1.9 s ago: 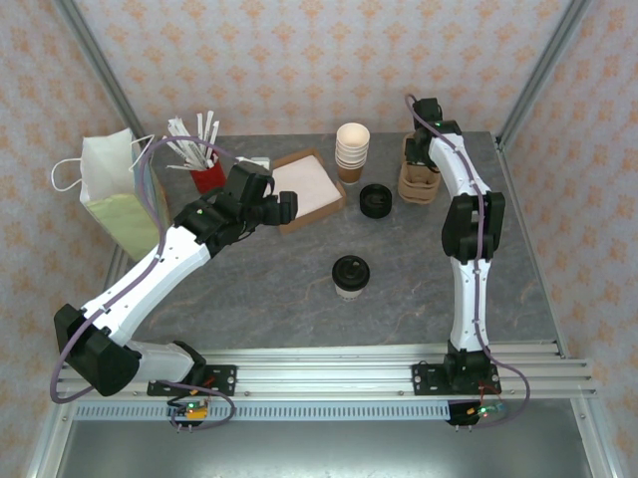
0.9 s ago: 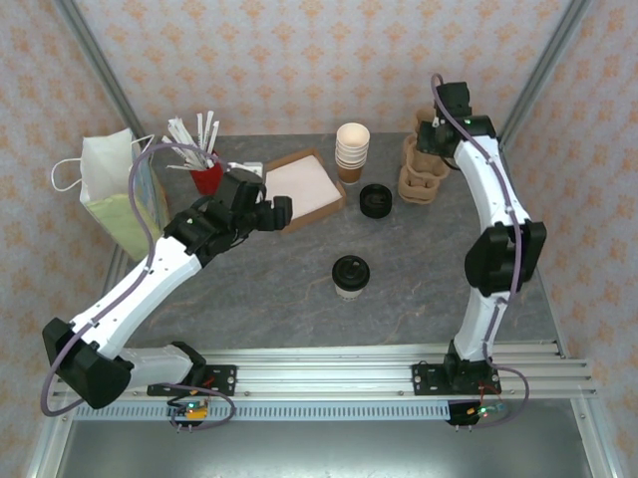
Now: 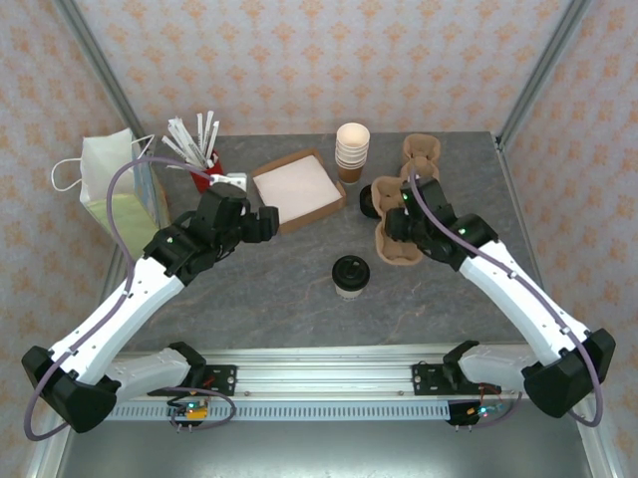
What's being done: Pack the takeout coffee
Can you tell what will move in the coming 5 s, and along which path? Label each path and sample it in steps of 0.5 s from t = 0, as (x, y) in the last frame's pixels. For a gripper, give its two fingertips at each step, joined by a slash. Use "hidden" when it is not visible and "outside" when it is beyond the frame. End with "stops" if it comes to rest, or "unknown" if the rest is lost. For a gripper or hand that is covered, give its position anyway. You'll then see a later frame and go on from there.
brown pulp cup carrier: (397, 221) (334, 247) (315, 268) (295, 289) (304, 291) (309, 293) stops
coffee cup with black lid: (350, 276) (350, 276) (350, 276) (350, 276) (350, 276) (350, 276) (350, 276) (350, 277) (356, 275) (366, 272) (367, 271)
robot's left gripper: (236, 212)/(270, 213) (207, 211)/(242, 206) (180, 210)/(215, 200) (184, 211)/(219, 200) (188, 213)/(222, 203) (173, 201)/(209, 190) (216, 230)/(245, 225) (217, 234)/(246, 229) (217, 234)/(246, 229) (209, 227)/(239, 222) (124, 170)/(160, 158)
robot's right gripper: (392, 220)/(404, 220) (333, 245)/(345, 243) (289, 278)/(300, 275) (294, 286)/(305, 283) (301, 293)/(318, 290) (284, 276)/(312, 269) (316, 260)/(353, 245) (331, 275)/(365, 255) (340, 271)/(372, 250) (345, 266)/(378, 247) (310, 246)/(345, 228)

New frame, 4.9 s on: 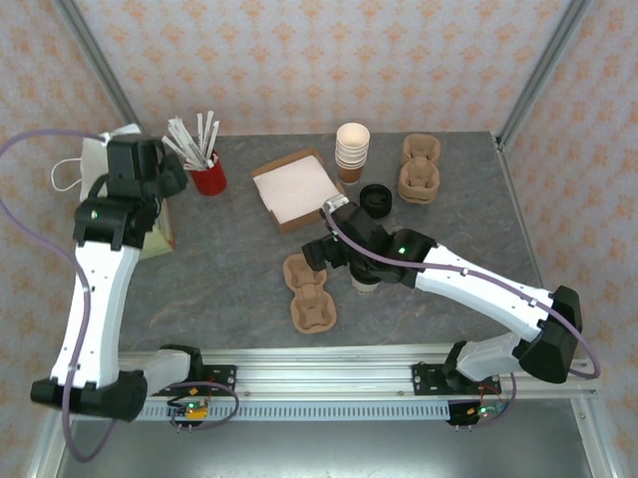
green and blue paper bag: (127, 194) (127, 195) (129, 194) (128, 213) (173, 234) (222, 250) (239, 249) (247, 239) stops
robot's left gripper: (132, 178)/(168, 165) (113, 182)/(144, 172) (135, 173)/(142, 171) (128, 189)/(128, 189) (173, 225)/(173, 225) (225, 246)/(226, 246) (259, 247)/(259, 247) (257, 236)/(258, 237) (250, 215)/(270, 223) (294, 265)/(314, 275) (306, 289)/(325, 293)
robot's right gripper: (312, 246)/(348, 229) (306, 244)/(341, 225) (305, 244)/(339, 224) (306, 245)/(340, 225) (321, 229)/(357, 213) (333, 220)/(371, 206) (342, 210)/(381, 199) (344, 210)/(383, 200) (347, 210)/(387, 201) (376, 196)/(416, 195) (384, 202)/(424, 201)

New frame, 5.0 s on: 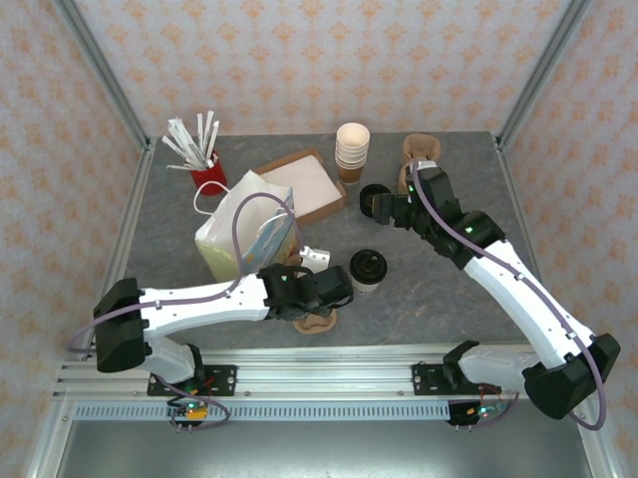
robot's right gripper: (384, 202)/(424, 201) (383, 202)/(423, 202) (380, 205)/(419, 203) (378, 206)/(417, 204) (376, 208)/(415, 206) (375, 209)/(413, 207) (374, 209)/(413, 207) (371, 211)/(410, 209) stops

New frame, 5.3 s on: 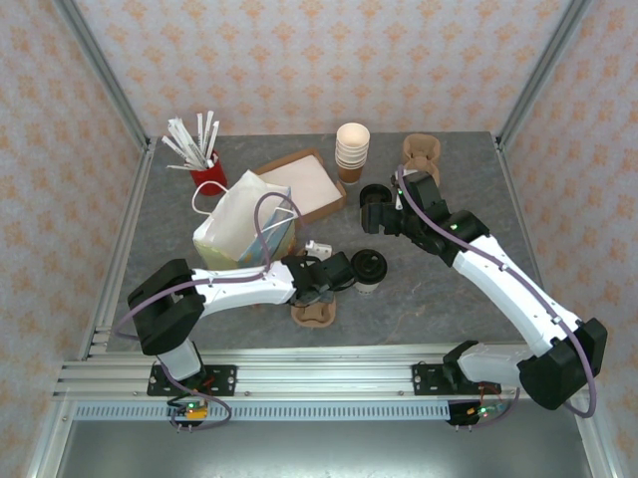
brown pulp cup carrier: (313, 288) (313, 290) (313, 292) (313, 292) (316, 283) (325, 262) (334, 241) (295, 207) (223, 178) (216, 184) (221, 185)
robot's left gripper: (309, 282)/(322, 284) (310, 284)/(323, 289) (307, 286)/(323, 292) (306, 290)/(323, 294) (308, 289)/(321, 292) (310, 289)/(320, 294) (317, 266)/(327, 273) (282, 184)/(294, 190) (205, 173)/(218, 177) (210, 183)/(223, 188) (212, 184)/(225, 189)
robot's right gripper: (370, 214)/(408, 212) (368, 215)/(406, 213) (368, 216)/(405, 213) (368, 216)/(405, 213) (367, 216)/(405, 213) (367, 216)/(405, 213) (369, 197)/(408, 196) (360, 191)/(394, 190) (297, 180)/(318, 174) (267, 181)/(282, 174) (269, 187)/(277, 183)

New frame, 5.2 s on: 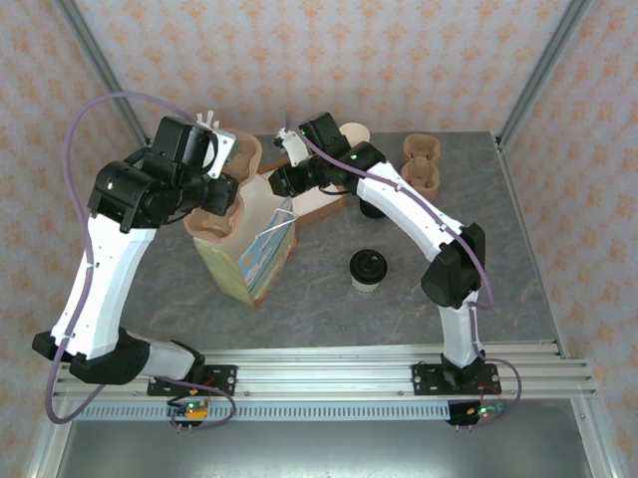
brown pulp cup carrier: (223, 185) (235, 186) (238, 193) (238, 196) (238, 197) (237, 200) (237, 204) (240, 207) (242, 209) stops
robot's left gripper: (217, 182)/(229, 187) (233, 185)/(243, 189) (234, 192)/(243, 196) (234, 195)/(244, 199) (237, 192)/(245, 196) (233, 201)/(242, 205) (233, 204)/(241, 208) (237, 209)/(245, 212) (239, 211)/(247, 215) stops
robot's right gripper: (271, 187)/(277, 184) (274, 183)/(277, 182) (273, 182)/(276, 181) (274, 179)/(276, 179) (274, 180)/(276, 179) (274, 180)/(276, 180) (273, 177)/(275, 176) (273, 175)/(276, 175) (274, 175)/(280, 175) (278, 174)/(288, 173) (280, 170)/(290, 170)

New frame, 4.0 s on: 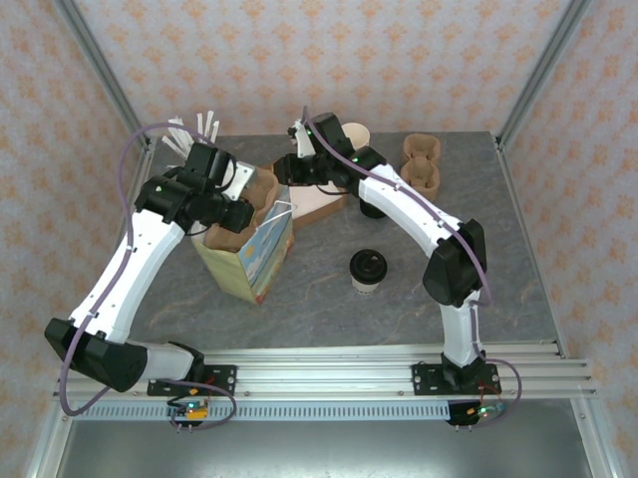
brown pulp cup carrier: (242, 209) (243, 210) (243, 212) (243, 213) (243, 215) (244, 217) (245, 221) (246, 226) (246, 231) (246, 236) (247, 239)
robot's left gripper: (239, 211)/(247, 215) (238, 211)/(246, 214) (240, 214)/(248, 218) (241, 213)/(249, 216) (240, 216)/(248, 219) (241, 216)/(249, 219) (244, 220)/(252, 222) (243, 228)/(252, 231) (244, 231)/(252, 234) (246, 237)/(255, 240) (248, 239)/(258, 242)
robot's right gripper: (274, 175)/(280, 175) (278, 174)/(288, 173) (280, 170)/(290, 170) (280, 169)/(290, 169) (280, 165)/(289, 164) (283, 165)/(295, 164) (307, 162)/(328, 160) (313, 166)/(334, 163) (312, 166)/(334, 163) (313, 171)/(335, 168) (313, 174)/(335, 171)

